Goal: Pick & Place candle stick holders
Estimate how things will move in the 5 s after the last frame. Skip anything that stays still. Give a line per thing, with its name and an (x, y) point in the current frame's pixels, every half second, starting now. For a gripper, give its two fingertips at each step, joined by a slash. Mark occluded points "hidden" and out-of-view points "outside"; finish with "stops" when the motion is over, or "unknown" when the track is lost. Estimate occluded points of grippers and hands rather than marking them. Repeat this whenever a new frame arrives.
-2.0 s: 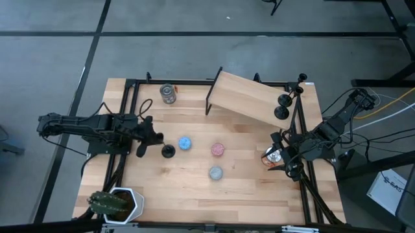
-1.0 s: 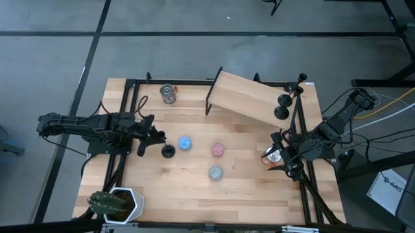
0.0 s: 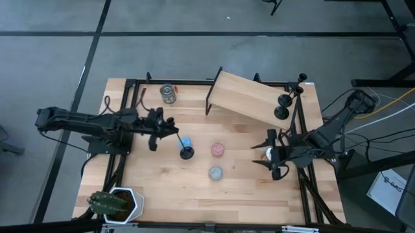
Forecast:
black candlestick holder: (180, 138) (206, 139) (228, 142) (231, 142) (231, 142) (232, 142) (235, 143) (249, 134) (269, 120) (278, 112) (281, 108)
robot's left gripper: (180, 130)/(180, 131) (209, 132)/(209, 132) (232, 138)/(232, 139) (234, 143)/(234, 144) (233, 139)/(233, 140) (235, 139)/(235, 140) (235, 138)/(235, 140) (234, 137)/(234, 138) stops
robot's right gripper: (252, 161)/(251, 148) (245, 151)/(246, 139) (234, 148)/(235, 136) (229, 147)/(229, 139) (230, 145)/(230, 141) (230, 144)/(230, 143) (232, 144)/(232, 143) (245, 139)/(245, 138) (267, 127)/(267, 126) (277, 112)/(277, 112) (279, 110)/(280, 110)

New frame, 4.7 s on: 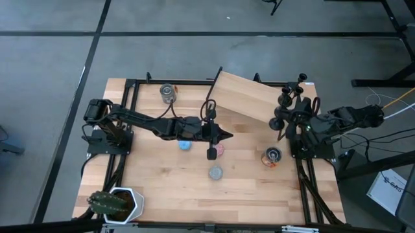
robot's right gripper: (278, 112)/(278, 111) (280, 109)/(280, 109) (280, 108)/(281, 108) (280, 109)/(281, 108) (279, 112)/(282, 109) (278, 115)/(282, 110) (281, 112)/(285, 106) (284, 109)/(287, 103) (282, 107)/(289, 95) (285, 99)/(293, 86) (296, 96)/(301, 82)

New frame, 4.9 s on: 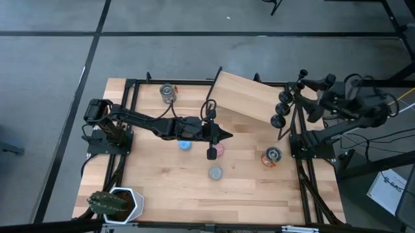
robot's right gripper: (294, 94)/(301, 81) (294, 126)/(291, 119) (276, 128)/(276, 128) (281, 121)/(281, 121) (282, 117)/(282, 117) (283, 115)/(283, 115) (284, 114)/(284, 114) (284, 114)/(284, 114) (283, 121)/(283, 121) (285, 138)/(285, 138) (285, 142)/(285, 142)

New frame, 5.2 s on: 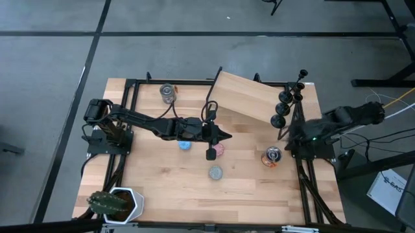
orange and silver drink can: (272, 157) (272, 157) (272, 157) (272, 157) (264, 155) (246, 149) (237, 145) stops
robot's left gripper: (232, 137)/(232, 137) (233, 135)/(233, 136) (233, 135)/(233, 136) (233, 135)/(233, 136) (233, 135)/(233, 136) (233, 136)/(233, 137) (233, 139)/(233, 140) (230, 148)/(230, 148) stops
robot's right gripper: (285, 149)/(285, 149) (286, 164)/(286, 164) (292, 165)/(292, 165) (287, 161)/(287, 161) (276, 159)/(276, 159) (253, 151)/(253, 151) (235, 151)/(235, 151) (241, 157)/(241, 157) (255, 165)/(255, 165) (265, 160)/(265, 160) (264, 164)/(264, 164)

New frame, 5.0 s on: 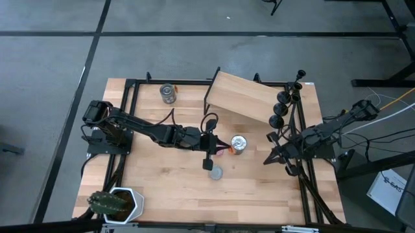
robot's right gripper: (264, 164)/(264, 164) (263, 165)/(263, 165) (272, 160)/(272, 160) (305, 159)/(305, 159) (299, 98)/(299, 98) (313, 80)/(313, 80) (311, 85)/(311, 85) stops

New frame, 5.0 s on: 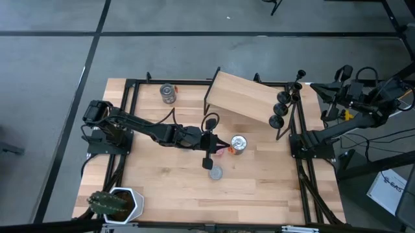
robot's left gripper: (230, 146)/(230, 146) (230, 146)/(230, 146) (230, 154)/(229, 155) (229, 156)/(228, 161) (229, 160)/(227, 165) (227, 167)/(225, 172) (227, 170)/(225, 175) (234, 160)/(233, 165) (247, 152)/(247, 159) (247, 149)/(248, 156) (243, 147)/(244, 154)

